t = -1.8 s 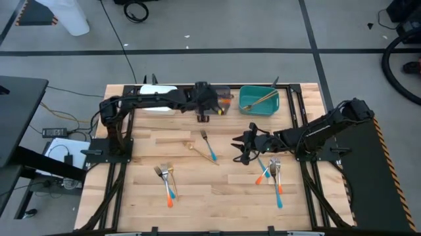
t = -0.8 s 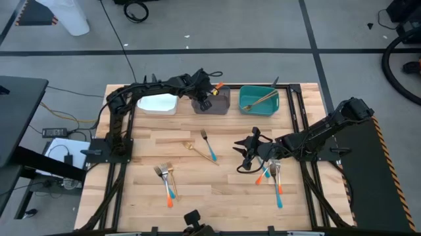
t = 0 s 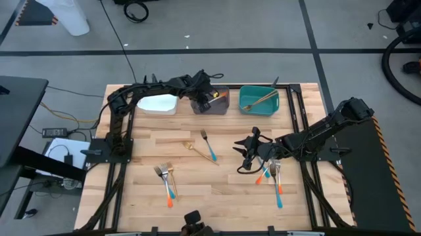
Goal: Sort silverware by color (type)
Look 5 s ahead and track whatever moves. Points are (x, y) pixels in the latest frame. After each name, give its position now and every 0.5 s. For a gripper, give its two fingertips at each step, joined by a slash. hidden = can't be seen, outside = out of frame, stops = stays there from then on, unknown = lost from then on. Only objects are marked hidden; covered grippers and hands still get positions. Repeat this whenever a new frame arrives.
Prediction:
robot's left gripper: (205, 97)/(207, 100) (205, 95)/(206, 99) (202, 104)/(203, 108) (190, 124)/(190, 129) (181, 145)/(181, 150) (177, 160)/(177, 166) (175, 166)/(176, 171) (180, 162)/(182, 167) (185, 151)/(186, 156) (198, 136)/(197, 142) (207, 128)/(205, 133)
robot's right gripper: (233, 147)/(234, 143) (233, 147)/(235, 143) (233, 144)/(234, 140) (231, 140)/(233, 135) (228, 135)/(230, 130) (227, 127)/(228, 123) (224, 121)/(226, 117) (224, 121)/(226, 116) (224, 128)/(226, 123) (227, 141)/(228, 137) (229, 152)/(230, 147)

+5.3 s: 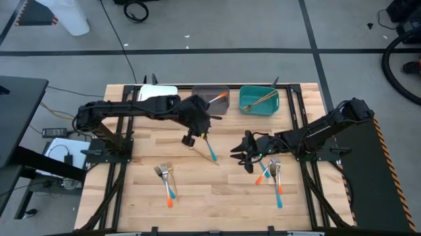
blue-handled fork: (209, 146) (209, 146) (209, 146) (209, 146) (209, 146) (209, 146) (209, 146) (208, 142) (207, 139) (206, 136) (207, 118)
robot's left gripper: (211, 127)/(209, 132) (217, 125)/(215, 130) (218, 132)/(216, 136) (215, 137)/(213, 141) (213, 140)/(210, 144) (211, 142)/(208, 145) (210, 143)/(206, 146) (206, 145)/(206, 145) (203, 143)/(203, 143) (201, 135)/(201, 135) (203, 117)/(203, 117)

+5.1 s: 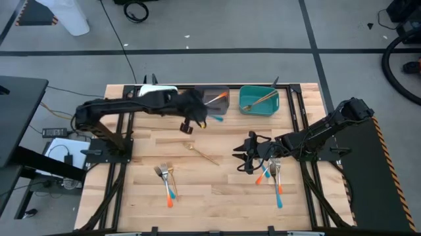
blue-handled fork: (207, 115) (196, 91) (185, 68) (174, 63) (164, 57) (161, 64) (163, 76) (162, 85) (161, 90) stops
robot's left gripper: (204, 111)/(204, 112) (201, 82)/(201, 82) (189, 65)/(189, 66) (177, 54)/(177, 54) (164, 58)/(164, 58) (161, 65)/(161, 66) (162, 80)/(162, 80) (162, 88)/(162, 88) (160, 92)/(161, 92) (160, 92)/(160, 93) (158, 94)/(158, 95)

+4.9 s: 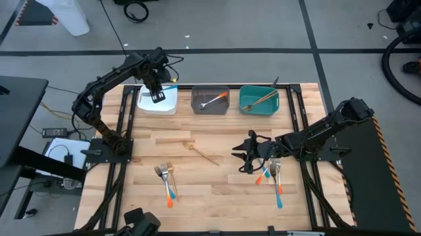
blue-handled fork: (160, 90) (158, 99) (158, 101) (158, 103) (158, 105) stops
robot's left gripper: (159, 92)/(159, 92) (155, 101)/(155, 101) (158, 101)/(158, 101) (156, 107)/(157, 107) (154, 105)/(156, 109) (154, 100)/(156, 105) (166, 97)/(167, 101) (174, 106)/(175, 111) (180, 114)/(180, 120) (183, 119)/(183, 124) (182, 119)/(183, 124)
robot's right gripper: (232, 154)/(232, 149) (231, 153)/(232, 149) (231, 152)/(232, 148) (231, 152)/(232, 148) (231, 152)/(232, 148) (231, 152)/(232, 148) (231, 152)/(232, 148) (231, 152)/(232, 148) (233, 149)/(234, 145) (251, 151)/(253, 148) (254, 158)/(256, 155)

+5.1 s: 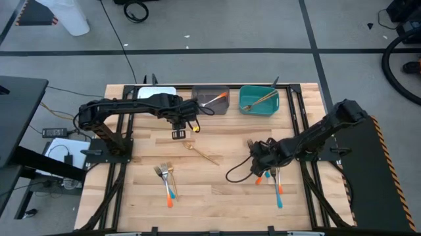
blue-handled fork: (259, 159) (257, 159) (254, 160) (246, 154) (233, 144) (225, 138) stops
robot's left gripper: (182, 119)/(183, 124) (183, 118)/(183, 124) (183, 119)/(183, 124) (201, 126)/(199, 131) (209, 127)/(206, 132) (216, 133)/(214, 137) (221, 133)/(217, 136) (223, 132)/(220, 134) (223, 138)/(219, 140) (223, 138)/(220, 140) (218, 130)/(215, 132)
robot's right gripper: (255, 159)/(257, 156) (256, 161)/(258, 157) (256, 160)/(256, 160) (247, 155)/(247, 155) (232, 144)/(232, 144) (226, 141)/(226, 141) (225, 139)/(225, 139) (225, 139)/(225, 139) (225, 139)/(225, 139) (225, 140)/(225, 140) (228, 140)/(228, 140)

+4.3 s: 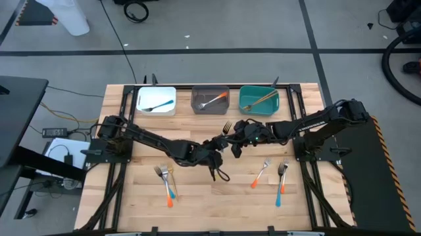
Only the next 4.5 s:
blue-handled fork: (224, 136) (226, 136) (228, 136) (228, 134) (226, 136) (226, 138) (226, 138) (224, 139) (217, 137) (206, 133)
robot's left gripper: (223, 140)/(220, 141) (222, 133)/(218, 135) (216, 130)/(213, 133) (217, 141)/(213, 142) (225, 144)/(221, 143) (228, 147)/(223, 145) (230, 149)/(227, 147) (228, 148)/(228, 148) (222, 144)/(222, 144) (213, 137)/(213, 137)

